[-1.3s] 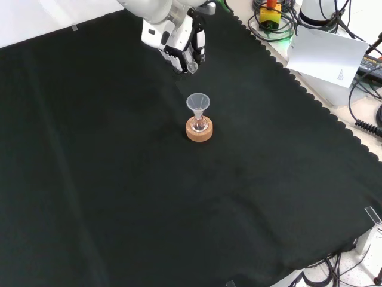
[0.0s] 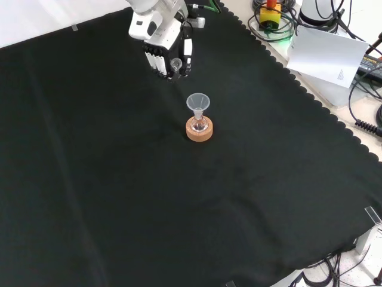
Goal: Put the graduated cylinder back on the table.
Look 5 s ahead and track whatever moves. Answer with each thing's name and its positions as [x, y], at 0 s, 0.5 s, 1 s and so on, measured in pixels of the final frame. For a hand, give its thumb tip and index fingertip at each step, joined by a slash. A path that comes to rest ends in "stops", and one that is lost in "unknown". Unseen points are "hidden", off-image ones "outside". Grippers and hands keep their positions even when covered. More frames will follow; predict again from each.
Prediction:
clear glass graduated cylinder: [173, 68] [166, 70] [159, 73] [153, 76] [150, 81] [149, 89] [149, 96] [147, 100] stops
white five-fingered robot hand: [183, 72]/[170, 76] [175, 76]/[163, 79] [168, 79]/[156, 81] [162, 83]/[149, 85] [159, 90]/[145, 92] [157, 98]/[144, 99] [157, 106]/[144, 107] [156, 110]/[142, 112] [156, 112]/[143, 113] [157, 111]/[141, 114] [157, 109]/[139, 114]

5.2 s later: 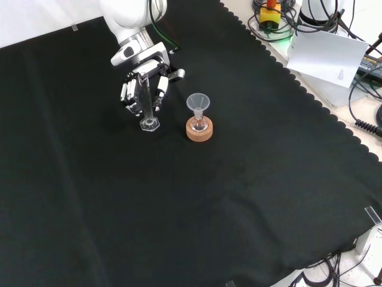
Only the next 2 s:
white five-fingered robot hand: [157, 109]/[138, 114] [161, 105]/[130, 111] [164, 89]/[121, 92] [169, 57]/[117, 54] [174, 34]/[121, 27]

